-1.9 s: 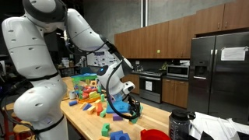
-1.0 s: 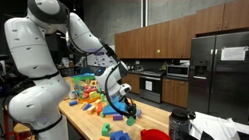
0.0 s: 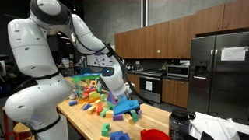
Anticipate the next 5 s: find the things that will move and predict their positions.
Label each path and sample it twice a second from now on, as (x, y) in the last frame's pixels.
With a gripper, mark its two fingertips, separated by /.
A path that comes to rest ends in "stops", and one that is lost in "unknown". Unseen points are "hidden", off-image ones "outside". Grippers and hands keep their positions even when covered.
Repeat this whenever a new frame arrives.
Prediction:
green foam cylinder: (133, 115) (135, 113) (133, 114) hidden hidden hidden hidden (136, 111) stops
gripper: (137, 114)/(132, 115) (138, 112)/(133, 115) (135, 112)/(130, 115) (134, 119)/(129, 120) (138, 116)/(132, 116) (141, 112)/(136, 111) (142, 111)/(137, 110) stops

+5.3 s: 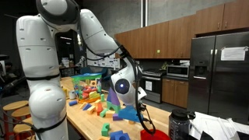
green foam cylinder: (135, 111) (133, 112) (130, 113) (128, 114) (129, 116) (130, 118) (130, 121) (128, 131) (126, 128) (125, 125) (125, 122)
gripper: (140, 110)/(135, 109) (136, 112)/(131, 111) (132, 114)/(127, 115) (132, 113)/(127, 116) (132, 116)/(128, 120) (135, 114)/(132, 118) (134, 120)/(132, 124) (132, 130)/(129, 134) (130, 130)/(127, 135) (127, 127)/(123, 131) (130, 121)/(127, 125)

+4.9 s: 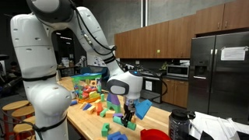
green foam cylinder: (124, 123) (127, 119) (129, 117) (127, 116) (126, 115) (129, 114) (133, 117) (134, 118) (134, 118) (134, 117) (133, 115)
gripper: (129, 123)/(126, 127) (132, 118)/(129, 122) (133, 115)/(131, 120) (131, 116)/(130, 120) (130, 116)/(129, 120) (132, 112)/(130, 116) (138, 118)/(134, 121) (138, 117)/(134, 121) (138, 117)/(134, 121) (138, 117)/(134, 121) (137, 115)/(134, 119)

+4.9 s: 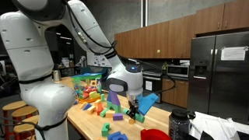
green foam cylinder: (133, 115) (131, 116) (128, 120) (129, 119) (125, 117) (122, 115) (118, 114) (117, 112) (117, 113) stops
gripper: (138, 115)/(134, 119) (135, 115)/(132, 119) (132, 120)/(129, 124) (134, 119)/(131, 123) (130, 115)/(128, 120) (126, 113)/(125, 118) (121, 113)/(121, 117) stops

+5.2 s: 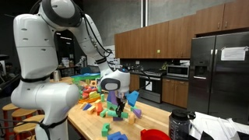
green foam cylinder: (118, 114) (118, 115) (115, 115) (109, 115) (110, 115) (113, 117) (115, 121) (115, 123) (115, 124) (117, 123) (121, 121)
gripper: (121, 113)/(120, 117) (121, 114)/(120, 118) (119, 114)/(118, 118) (112, 114)/(110, 117) (114, 113)/(112, 117) (118, 117)/(115, 120) (119, 120)/(117, 123) (119, 122)/(116, 126) (118, 123)/(116, 126) (121, 121)/(119, 125) (127, 119)/(125, 123)

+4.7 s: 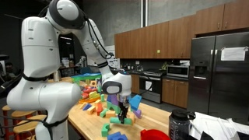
green foam cylinder: (121, 121) (122, 121) (123, 120) (127, 112) (133, 103) (137, 97) (142, 98) (140, 101) (137, 100) (134, 103) (130, 107)
gripper: (124, 119)/(123, 123) (127, 119)/(125, 123) (126, 118)/(125, 122) (131, 110)/(131, 114) (136, 101)/(136, 105) (139, 94)/(140, 98) (145, 95)/(146, 99) (141, 97)/(142, 101) (138, 97)/(139, 101) (136, 97)/(137, 101) (134, 101)/(135, 104)

